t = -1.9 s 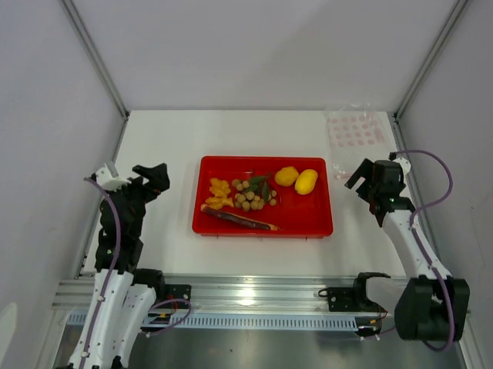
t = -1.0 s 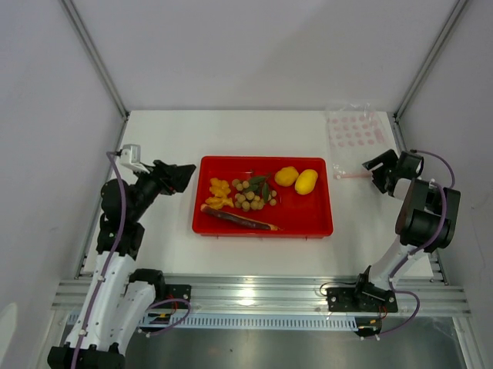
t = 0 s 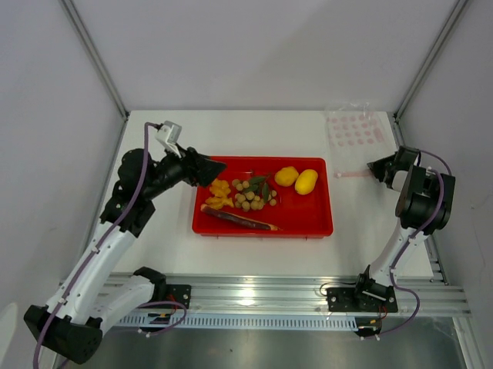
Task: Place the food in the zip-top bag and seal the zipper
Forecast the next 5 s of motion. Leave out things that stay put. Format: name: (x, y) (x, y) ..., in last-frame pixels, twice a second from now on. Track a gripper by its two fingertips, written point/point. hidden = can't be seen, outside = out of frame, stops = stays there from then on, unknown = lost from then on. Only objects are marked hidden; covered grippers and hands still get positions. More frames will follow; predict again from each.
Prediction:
clear zip-top bag with pink dots: (357, 141) (330, 131) (243, 129) (225, 154) (204, 168) (187, 168) (196, 179) (194, 184) stops
robot's left gripper: (210, 158)/(225, 165) (214, 160)/(229, 168) (172, 154)/(190, 164) (171, 178)/(187, 186) (162, 184)/(176, 192) (164, 186)/(180, 194) (173, 189)/(191, 192) (184, 187)/(202, 191) (186, 188)/(203, 190) (188, 188)/(198, 189) (189, 190)/(205, 192)
robot's right gripper: (370, 164)/(370, 164) (345, 113)/(345, 113) (244, 116)/(244, 116) (201, 162)/(201, 162) (202, 150)/(202, 150) (186, 169)/(186, 169) (187, 170)/(187, 170) stops

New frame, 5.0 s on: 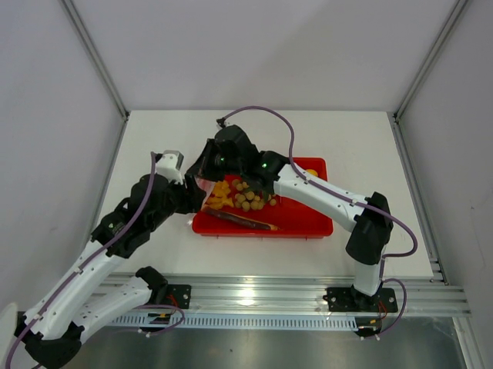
clear zip-top bag with pink dots: (197, 186) (194, 185) (197, 182) (201, 181) (203, 186) (200, 189) (198, 189) (197, 188) (196, 188) (183, 184) (178, 183)
robot's left gripper: (189, 191)/(205, 193) (197, 193)/(197, 193) (197, 191)/(197, 191) (199, 191)/(199, 191) (197, 191)/(201, 191) (186, 181)/(201, 183) (192, 183)/(194, 183) (196, 189)/(198, 189) (188, 184)/(188, 184) (173, 180)/(173, 180) (173, 176)/(173, 176)
robot's right gripper: (187, 173)/(187, 173) (186, 172)/(190, 174) (205, 172)/(218, 173) (214, 177)/(227, 178) (214, 186)/(214, 186) (202, 180)/(202, 180) (203, 184)/(203, 184) (204, 181)/(204, 181) (206, 185)/(226, 183) (242, 188)/(264, 183) (222, 223)/(237, 209)

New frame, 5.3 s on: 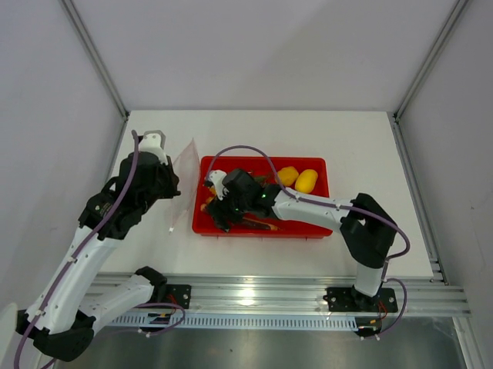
clear zip-top bag with pink dots: (181, 185) (181, 185) (183, 186) (186, 187) (192, 191) (194, 195) (193, 199) (193, 201) (197, 199) (194, 195) (193, 195)
dark red meat slab with orange rind: (240, 218) (241, 218) (250, 203) (259, 183) (233, 177) (223, 154) (220, 152) (212, 176) (192, 213) (189, 212) (186, 213)
robot's left gripper: (177, 178)/(177, 178) (177, 179)/(177, 179) (179, 180)/(179, 180) (183, 181)/(183, 181) (190, 183)/(190, 183) (198, 186)/(198, 186) (204, 185)/(204, 185) (204, 181)/(204, 181) (202, 173)/(202, 173) (186, 177)/(186, 177) (184, 179)/(184, 179)
robot's right gripper: (216, 226)/(228, 211) (213, 219)/(220, 209) (232, 194)/(232, 194) (259, 155)/(259, 155) (239, 150)/(239, 150) (228, 130)/(229, 130) (225, 127)/(226, 127) (220, 148)/(223, 149) (209, 157)/(236, 158) (271, 130)/(293, 135) (261, 161)/(278, 164)

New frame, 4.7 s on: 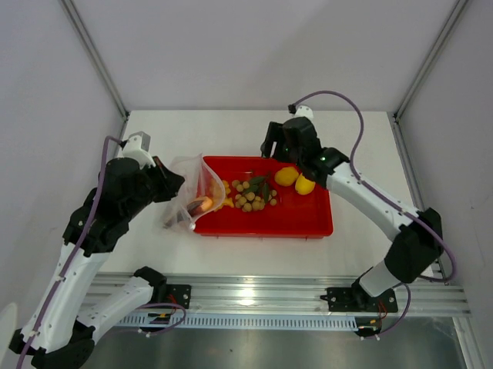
clear zip-top bag with pink dots: (193, 194) (193, 196) (193, 196) (193, 198) (193, 198) (192, 198) (192, 200) (192, 201) (192, 202) (193, 203) (193, 207)
dark red meat slab with orange rind: (188, 211) (185, 214) (184, 214) (183, 214) (183, 214) (182, 215) (182, 216) (181, 217) (182, 218) (184, 220) (182, 222)
bunch of tan longans with leaves: (253, 194) (253, 194) (253, 194) (253, 194) (253, 195) (252, 197) (254, 197) (248, 174) (226, 179) (221, 186) (219, 198)
robot's left gripper: (182, 178)/(182, 178) (186, 180)/(186, 180) (189, 179)/(189, 179) (190, 180)/(190, 180) (190, 181)/(190, 181) (190, 181)/(190, 181) (190, 183)/(190, 183) (196, 186)/(196, 186) (199, 187)/(199, 187) (200, 188)/(200, 188) (203, 192)/(203, 192)
robot's right gripper: (263, 147)/(284, 150) (261, 165)/(274, 169) (258, 168)/(271, 172) (264, 178)/(278, 181) (256, 175)/(269, 179) (258, 178)/(263, 180) (259, 178)/(259, 178) (259, 154)/(259, 154) (237, 152)/(237, 152) (227, 162)/(227, 162) (216, 169)/(216, 169)

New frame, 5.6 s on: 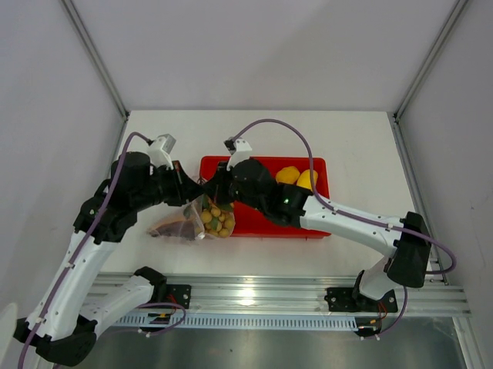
clear zip-top bag with pink dots: (192, 213) (192, 215) (193, 216) (200, 219) (203, 220) (203, 220) (204, 219) (204, 217) (215, 201) (203, 215) (202, 208)
dark red meat slab with orange rind: (180, 225) (180, 226) (182, 227) (189, 238) (191, 241) (190, 239) (191, 240) (190, 237) (212, 219) (190, 238) (190, 232)
bunch of tan longans with leaves: (217, 214) (214, 219) (213, 220) (219, 208) (222, 205) (223, 207) (224, 205) (224, 205) (215, 194) (213, 203) (213, 197)
robot's left gripper: (204, 190)/(204, 190) (203, 191)/(203, 191) (203, 192)/(203, 192) (201, 191)/(201, 191) (203, 190)/(203, 190) (205, 191)/(205, 191) (206, 192)/(206, 192) (206, 192)/(206, 192) (200, 199)/(200, 199) (190, 201)/(190, 201) (183, 202)/(183, 202)
robot's right gripper: (202, 188)/(202, 188) (203, 195)/(203, 195) (207, 198)/(207, 198) (204, 193)/(220, 187) (238, 198)/(247, 195) (239, 202)/(245, 200) (234, 205)/(239, 202) (236, 206)/(236, 206) (221, 180)/(221, 180) (226, 196)/(226, 196) (225, 185)/(225, 185)

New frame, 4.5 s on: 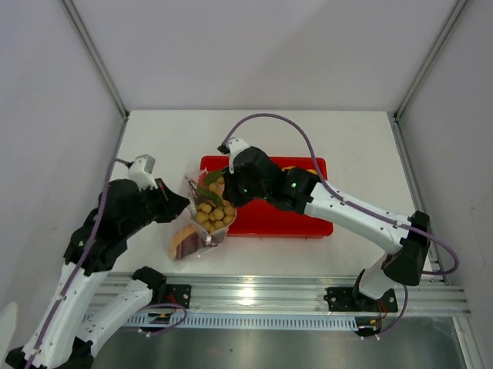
clear zip-top bag with pink dots: (203, 215) (202, 208) (200, 206) (188, 208) (172, 202) (185, 199) (159, 219) (182, 202) (176, 189) (180, 198) (184, 203)
dark red meat slab with orange rind: (190, 238) (190, 232) (198, 229) (196, 227) (184, 221) (195, 220) (166, 243) (193, 229) (186, 211) (189, 222) (190, 228)
bunch of tan longans with leaves: (213, 203) (213, 197) (204, 198) (187, 201) (176, 199) (184, 194) (162, 222) (178, 211) (172, 202) (173, 215) (176, 219)
robot's left gripper: (187, 200)/(187, 200) (185, 202)/(185, 202) (183, 205)/(183, 205) (171, 204)/(171, 204) (153, 196)/(153, 196) (175, 197)/(175, 197) (151, 202)/(151, 202) (163, 186)/(163, 186) (165, 191)/(165, 191) (158, 182)/(158, 182) (170, 190)/(170, 190)
robot's right gripper: (223, 196)/(223, 196) (224, 187)/(224, 187) (217, 186)/(217, 186) (196, 190)/(196, 190) (193, 171)/(193, 171) (185, 171)/(185, 171) (173, 208)/(173, 208) (184, 156)/(184, 156) (182, 153)/(182, 153) (180, 165)/(180, 165) (194, 160)/(208, 156)

